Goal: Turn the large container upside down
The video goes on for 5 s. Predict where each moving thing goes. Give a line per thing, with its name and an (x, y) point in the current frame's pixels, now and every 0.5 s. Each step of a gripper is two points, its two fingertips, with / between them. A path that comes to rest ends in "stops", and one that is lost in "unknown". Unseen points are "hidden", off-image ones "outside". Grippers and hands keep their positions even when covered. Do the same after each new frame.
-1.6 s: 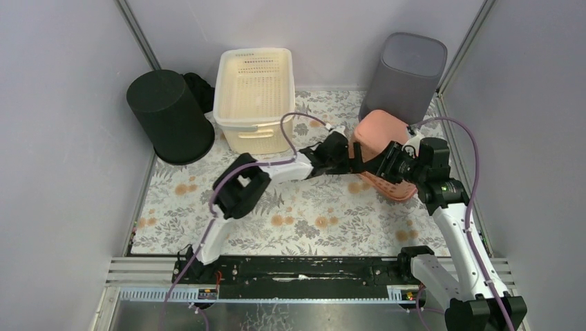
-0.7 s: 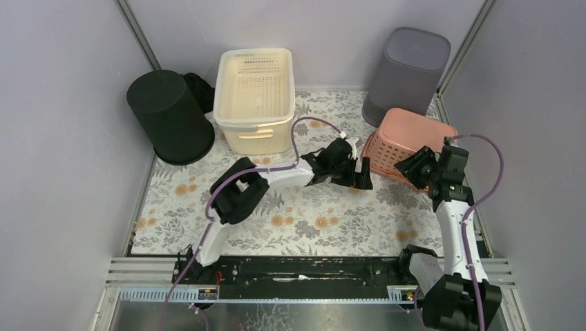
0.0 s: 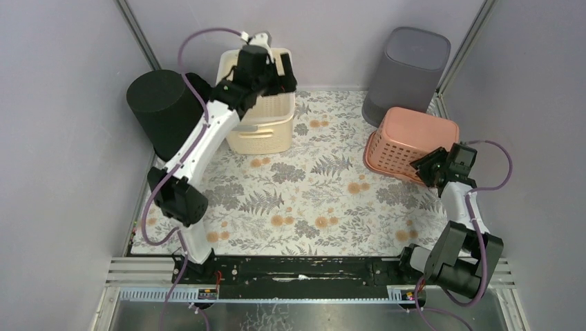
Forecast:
white perforated basket: (255, 89) (255, 89) (255, 89) (253, 88) (246, 83) (244, 67) (256, 62) (279, 102) (296, 155) (318, 187) (321, 196)
robot's left gripper: (269, 85)/(296, 81) (268, 96)/(293, 95) (271, 84)/(294, 82) (282, 86)/(291, 85) (280, 80)/(283, 80) (265, 44)/(269, 44) (244, 25)/(248, 24) (267, 93)/(268, 92) (289, 144)/(290, 143) (307, 171)/(307, 169) (290, 178)/(292, 173)
robot's right gripper: (413, 164)/(418, 173) (407, 151)/(412, 158) (400, 149)/(404, 155) (392, 148)/(396, 153) (388, 148)/(392, 154) (387, 148)/(391, 153) (389, 142)/(394, 147) (393, 140)/(398, 144) (391, 145)/(396, 150) (386, 156)/(391, 161) (385, 157)/(390, 162)

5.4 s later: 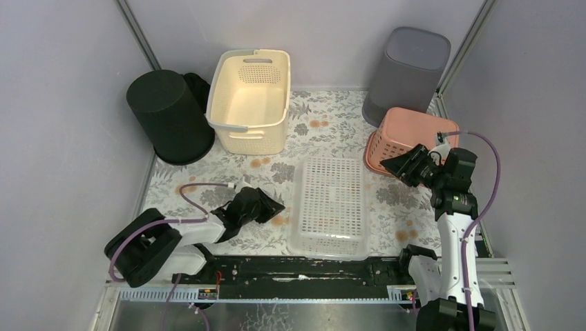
white perforated basket: (331, 208) (336, 209) (337, 209) (335, 203) (331, 165) (329, 113) (338, 111) stops
pink perforated basket: (411, 147) (411, 147) (411, 147) (411, 147) (414, 147) (420, 149) stops
grey square bin: (407, 78) (407, 78) (407, 78) (407, 78) (407, 78) (411, 78) (418, 76) stops
robot's left gripper: (282, 208)/(285, 205) (290, 211)/(302, 205) (291, 237)/(313, 239) (294, 235)/(318, 238) (298, 196)/(321, 195) (298, 140)/(319, 137) (306, 137)/(327, 135) (298, 91)/(323, 92) (265, 88)/(291, 93) (272, 88)/(297, 94) (273, 100)/(284, 101)
robot's right gripper: (382, 162)/(387, 167) (372, 187)/(377, 192) (361, 202)/(370, 207) (357, 200)/(366, 206) (354, 161)/(365, 168) (346, 115)/(358, 123) (359, 110)/(372, 120) (360, 80)/(378, 91) (349, 127)/(364, 137) (344, 138)/(359, 147) (344, 145)/(358, 155)

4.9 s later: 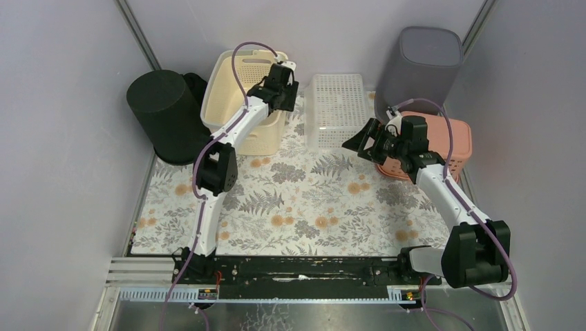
large cream laundry basket: (245, 102) (247, 98) (252, 103) (258, 136) (273, 165) (287, 172) (289, 173) (269, 174) (262, 175) (254, 175) (258, 169)
robot's left gripper: (272, 99)/(287, 102) (275, 98)/(277, 98) (265, 71)/(267, 71) (265, 135)/(266, 134) (265, 146)/(265, 145) (286, 153)/(286, 152) (271, 157)/(270, 156) (237, 164)/(236, 163) (243, 161)/(243, 159) (243, 157)/(243, 156) (251, 149)/(252, 147)
robot's right gripper: (344, 144)/(359, 154) (346, 145)/(360, 153) (350, 151)/(365, 158) (355, 158)/(372, 163) (354, 174)/(371, 180) (353, 179)/(371, 185) (350, 184)/(367, 192) (343, 182)/(358, 190) (334, 182)/(348, 188) (311, 183)/(323, 188) (312, 180)/(325, 185)

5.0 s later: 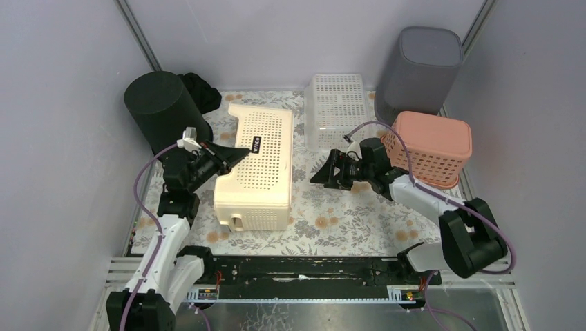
large cream laundry basket: (256, 168) (277, 173) (313, 175) (306, 174) (297, 167) (288, 162) (283, 176) (267, 172) (260, 150) (257, 124) (266, 119)
black round bucket: (168, 118) (168, 118) (168, 118) (168, 118) (168, 118) (168, 118) (168, 118) (168, 118) (168, 118) (164, 96) (168, 93)
robot's left gripper: (251, 149)/(251, 148) (278, 150)/(278, 148) (311, 152)/(311, 150) (302, 158)/(301, 156) (259, 162)/(255, 158) (252, 153)/(252, 146) (240, 176)/(244, 165) (224, 176)/(229, 164) (219, 163)/(224, 150) (219, 127)/(223, 114) (227, 117)/(233, 105)
robot's right gripper: (312, 180)/(325, 185) (340, 160)/(355, 165) (353, 167)/(369, 174) (362, 177)/(373, 186) (360, 176)/(371, 184) (358, 172)/(367, 181) (327, 175)/(339, 182) (308, 167)/(320, 174) (296, 138)/(310, 146) (292, 113)/(306, 122) (301, 103)/(314, 113)

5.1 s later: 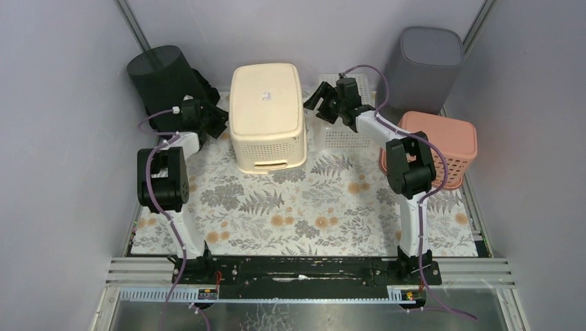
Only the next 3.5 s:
large cream laundry basket: (267, 118) (269, 132) (263, 140) (264, 142) (265, 134) (264, 110) stops
black round bucket: (169, 92) (177, 103) stops
robot's left gripper: (227, 122)/(233, 110) (223, 140)/(236, 123) (223, 131)/(240, 115) (242, 161)/(262, 152) (266, 170)/(287, 162) (257, 139)/(279, 131) (232, 145)/(255, 139) (219, 152)/(243, 145)
robot's right gripper: (302, 105)/(315, 114) (309, 119)/(326, 127) (303, 136)/(323, 140) (310, 175)/(331, 174) (331, 178)/(355, 180) (353, 170)/(378, 174) (347, 164)/(372, 165) (343, 169)/(367, 167)

